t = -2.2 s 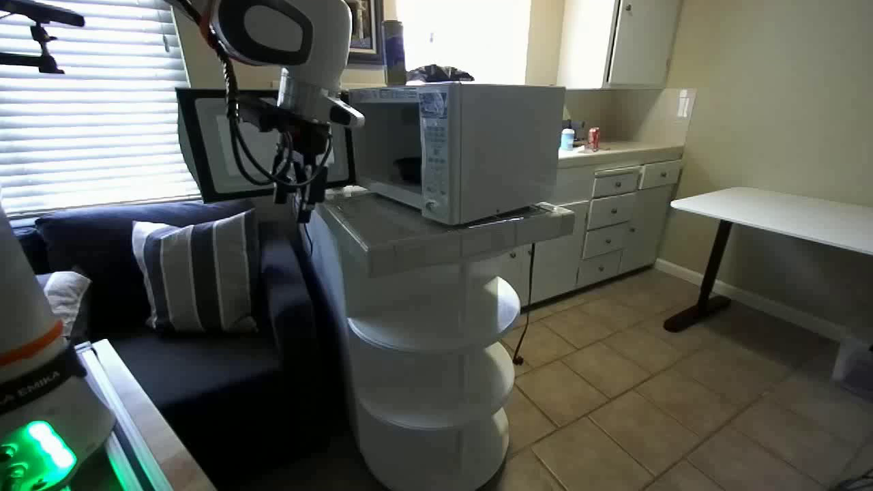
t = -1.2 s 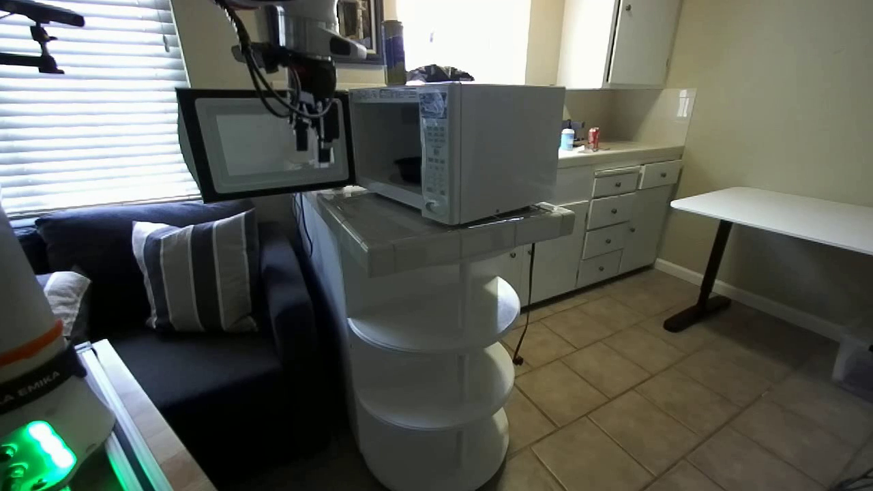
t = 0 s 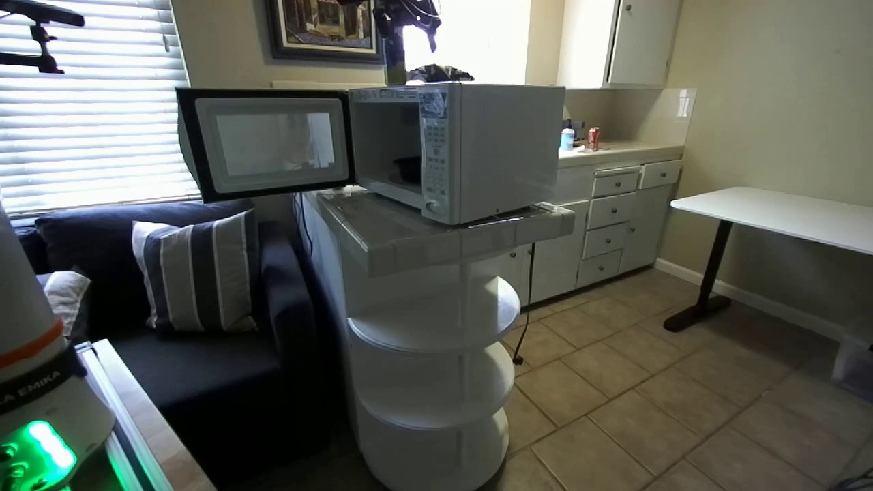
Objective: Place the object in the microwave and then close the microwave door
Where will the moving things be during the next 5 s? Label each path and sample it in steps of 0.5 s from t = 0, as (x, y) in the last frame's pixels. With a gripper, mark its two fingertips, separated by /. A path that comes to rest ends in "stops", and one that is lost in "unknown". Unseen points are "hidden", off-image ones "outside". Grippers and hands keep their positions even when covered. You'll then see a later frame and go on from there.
dark crumpled snack packet: (439, 74) (439, 74) (439, 74) (439, 74) (439, 74) (442, 69) (430, 61) (380, 69) (327, 108) (319, 142) (353, 150)
gripper: (434, 51)/(404, 55) (439, 56)/(408, 57) (444, 60)/(413, 57) (445, 70)/(421, 64) (438, 70)/(430, 68) (438, 64)/(438, 64) (428, 48)/(428, 48) (378, 49)/(378, 49) (309, 85)/(308, 85) (309, 133)/(308, 133) (345, 143)/(345, 143)

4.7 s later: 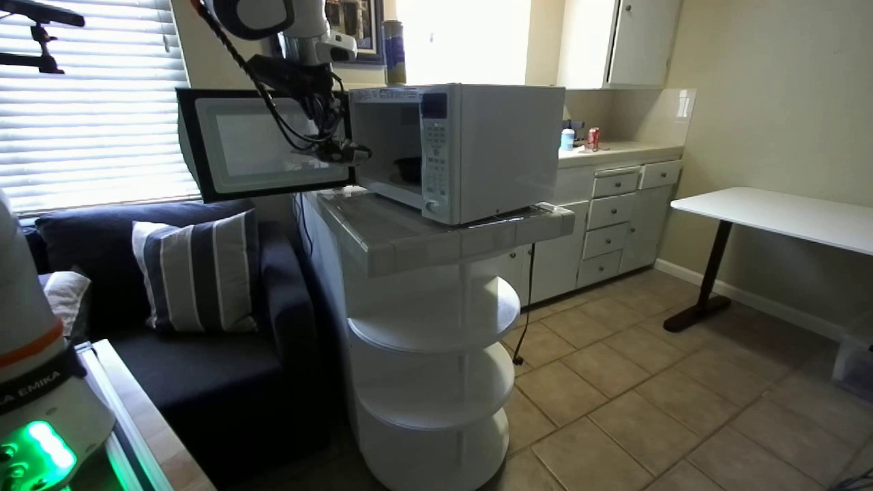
dark crumpled snack packet: (340, 151) (364, 149) (372, 149) (378, 146) (395, 140) (410, 143) (415, 153) (412, 159) stops
gripper: (327, 141)/(327, 141) (354, 144)/(354, 144) (361, 144)/(360, 144) (366, 140)/(366, 140) (387, 135)/(387, 135) (399, 139)/(399, 139) (410, 147)/(408, 144) (412, 158)/(399, 146) (397, 143)/(379, 126) (395, 171)/(376, 158) (365, 146)/(343, 139)

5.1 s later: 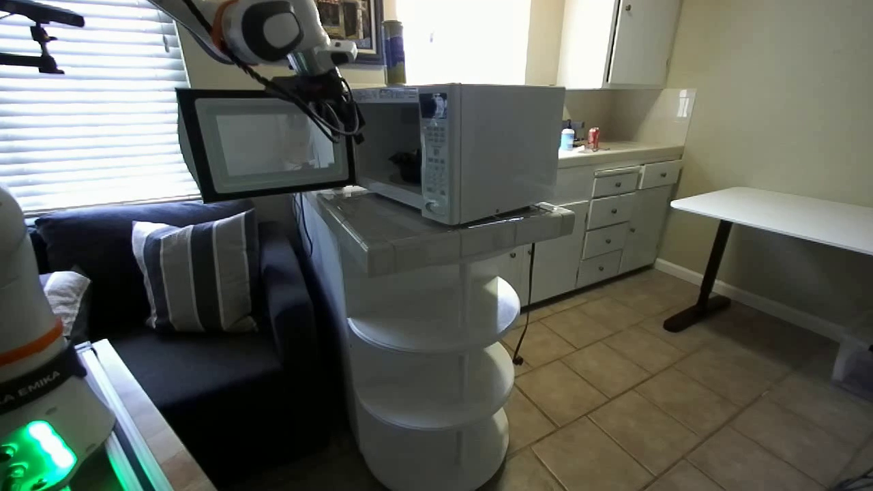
white microwave door: (267, 143) (267, 143) (267, 143) (267, 143) (267, 144) (268, 145) (275, 146) (293, 149) (334, 151) (370, 149) (382, 147)
gripper: (358, 140)/(335, 134) (299, 87)/(282, 85) (250, 62)/(248, 61) (217, 82)/(217, 82) (223, 96)/(223, 96) (245, 100)/(245, 100) (262, 95)/(262, 95) (288, 100)/(288, 100) (321, 106)/(320, 106) (352, 100)/(352, 100) (369, 99)/(369, 99)

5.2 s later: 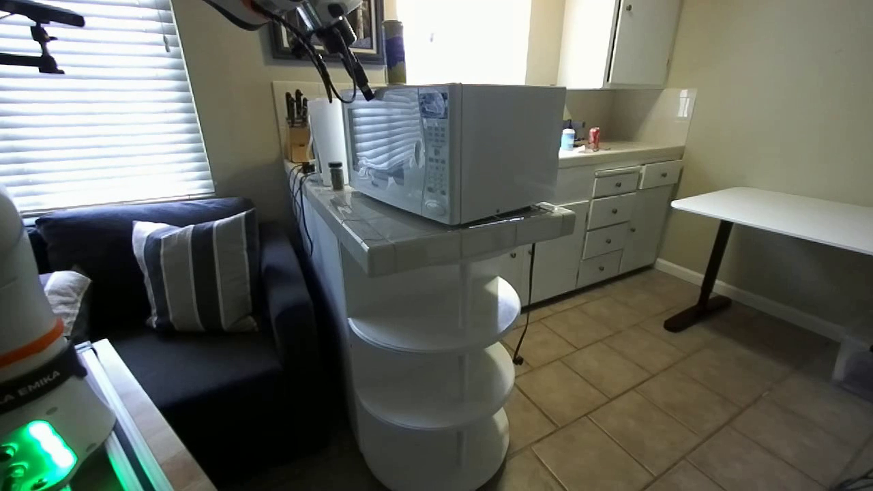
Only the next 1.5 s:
gripper: (372, 99)/(372, 99) (355, 101)/(354, 101) (347, 84)/(335, 85) (372, 72)/(342, 77)

